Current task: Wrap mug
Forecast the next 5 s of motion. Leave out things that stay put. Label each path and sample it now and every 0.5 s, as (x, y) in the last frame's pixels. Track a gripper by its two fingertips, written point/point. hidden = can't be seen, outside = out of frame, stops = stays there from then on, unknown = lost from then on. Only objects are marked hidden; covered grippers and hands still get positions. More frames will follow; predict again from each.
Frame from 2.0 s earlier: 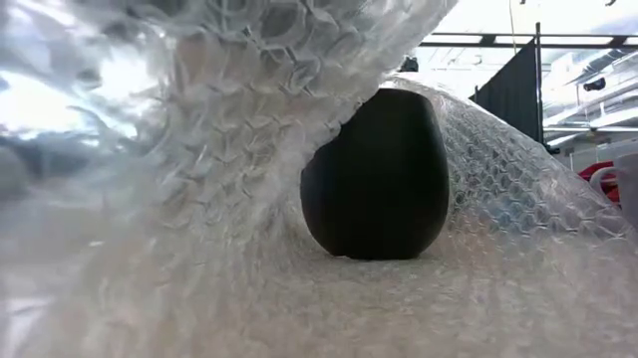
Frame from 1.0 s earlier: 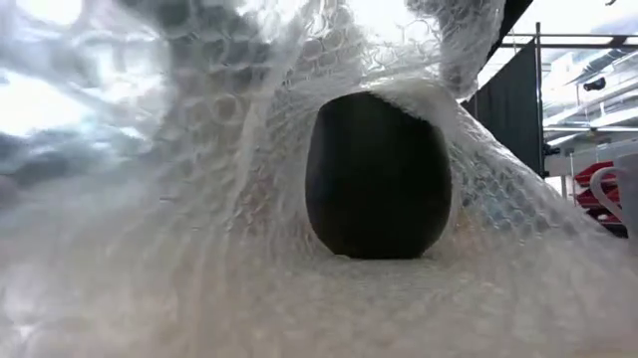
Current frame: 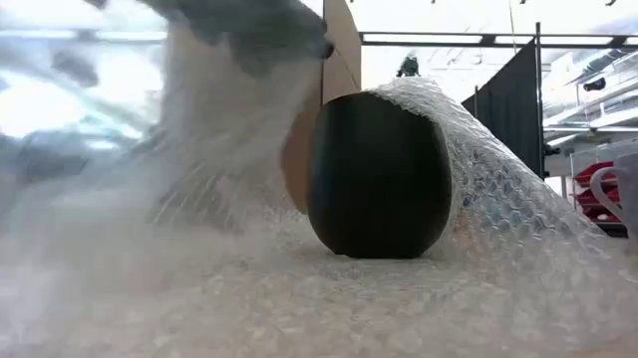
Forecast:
bubble wrap sheet: (274, 219) (269, 227) (304, 245) (339, 264) (339, 264) (324, 257) (286, 234) (274, 217) stops
left gripper: (254, 77)/(239, 58) (253, 65)/(204, 27) (133, 126)/(102, 100) (12, 187)/(0, 174) (10, 229)/(0, 221) (12, 219)/(0, 219) (151, 106)/(139, 106) (244, 33)/(234, 33) (240, 27)/(230, 27) (221, 38)/(211, 36) (201, 48)/(191, 44)
right gripper: outside outside outside outside outside outside outside (293, 31)/(287, 20) (266, 30)/(256, 15) (259, 33)/(249, 18) (253, 36)/(243, 20)

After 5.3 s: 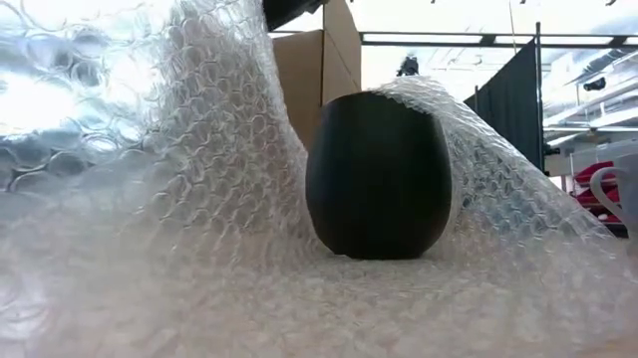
bubble wrap sheet: (274, 217) (277, 214) (279, 214) (325, 164) (284, 167) (296, 170) (335, 173) (374, 179) (399, 174) (397, 175) (395, 178)
left gripper: (189, 55)/(179, 50) outside outside outside outside outside outside outside (294, 25)/(299, 15) (374, 25)/(379, 15) outside
right gripper: (249, 38)/(239, 22) (251, 28)/(245, 20) (269, 40)/(261, 30) (262, 77)/(254, 67) (254, 92)/(244, 84) (275, 120)/(266, 113) (285, 120)/(276, 112) (289, 111)/(280, 101) (324, 99)/(315, 92) (338, 91)/(330, 82) (344, 80)/(336, 70)

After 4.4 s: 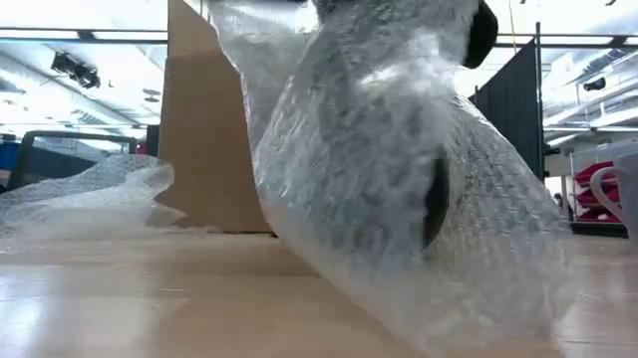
black mug: (377, 176) (381, 175) (391, 171) (384, 173) stops
bubble wrap sheet: (399, 174) (389, 179) (420, 168) (444, 145) (444, 148) (444, 156) (442, 165) (433, 169) (420, 171) (412, 172) (409, 173)
left gripper: (374, 25)/(379, 15) outside (370, 20)/(376, 10) (353, 20)/(358, 10) (350, 34)/(356, 24) (343, 52)/(350, 42) (328, 66)/(338, 55) (320, 50)/(331, 40) (329, 18)/(337, 10) outside (128, 127)/(140, 120)
right gripper: (337, 94)/(329, 86) (344, 80)/(336, 70) outside outside outside (355, 38)/(345, 32) outside (407, 61)/(396, 57) (397, 104)/(383, 100) (387, 112)/(374, 108) (381, 114)/(369, 109)

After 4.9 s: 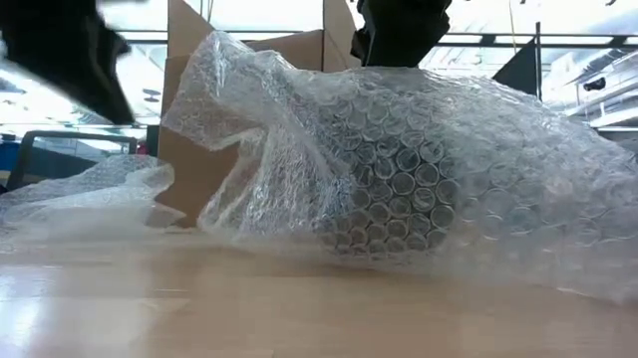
bubble wrap sheet: (409, 173) (409, 173) (409, 173) (395, 165) (383, 157) (348, 164) (344, 164) (344, 167) (344, 169) (342, 167) (339, 165)
left gripper: (122, 124)/(134, 119) (154, 136)/(168, 122) (187, 147)/(202, 124) (142, 86)/(175, 67) outside outside (100, 10)/(147, 15) (9, 52)/(91, 51) (51, 65)/(97, 83) (58, 66)/(87, 80) (55, 65)/(73, 67)
right gripper: (381, 114)/(369, 109) (382, 114)/(370, 109) (384, 114)/(372, 109) (390, 111)/(378, 107) (395, 108)/(382, 104) (386, 112)/(373, 108) stops

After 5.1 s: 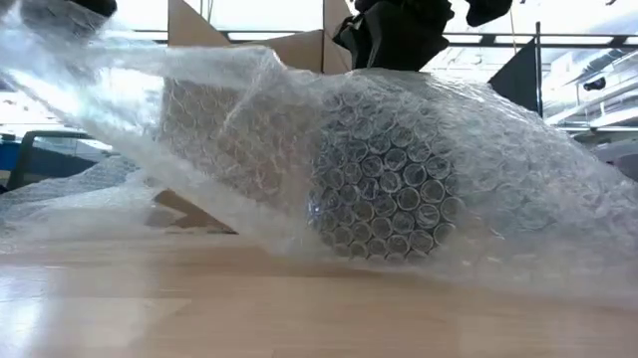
bubble wrap sheet: (339, 164) (334, 171) (314, 164) (313, 177) (319, 179) (319, 179) (304, 204) (349, 249) (351, 213) (353, 178) (350, 162)
left gripper: (55, 65)/(70, 65) (0, 65)/(5, 62) (0, 85)/(0, 80) outside outside outside (0, 169)/(0, 159) (0, 239)/(20, 234) (100, 166)/(119, 156) (199, 94)/(218, 79) (237, 66)/(268, 52)
right gripper: (387, 113)/(374, 109) (384, 111)/(371, 107) (337, 47)/(328, 40) outside outside outside outside outside outside outside outside

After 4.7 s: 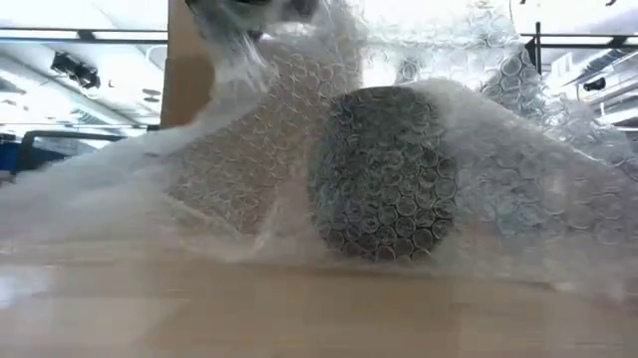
bubble wrap sheet: (354, 164) (347, 161) (340, 158) (339, 157) (315, 159) (293, 163) (285, 166) (298, 162) (315, 155) (329, 152) (329, 164)
left gripper: (239, 65)/(257, 48) (236, 67)/(275, 54) (232, 69)/(293, 60) (220, 68)/(293, 56) (215, 52)/(270, 34) (152, 51)/(200, 28) (27, 54)/(65, 39) (10, 119)/(26, 111) (23, 199)/(14, 197) (29, 242)/(4, 244) (10, 139)/(0, 134)
right gripper: outside outside (372, 39)/(365, 20) (354, 69)/(346, 59) (320, 80)/(311, 72) (297, 88)/(288, 81) (284, 86)/(275, 77) (312, 62)/(303, 54) (350, 34)/(341, 27) (385, 21)/(375, 13) (404, 65)/(394, 55)

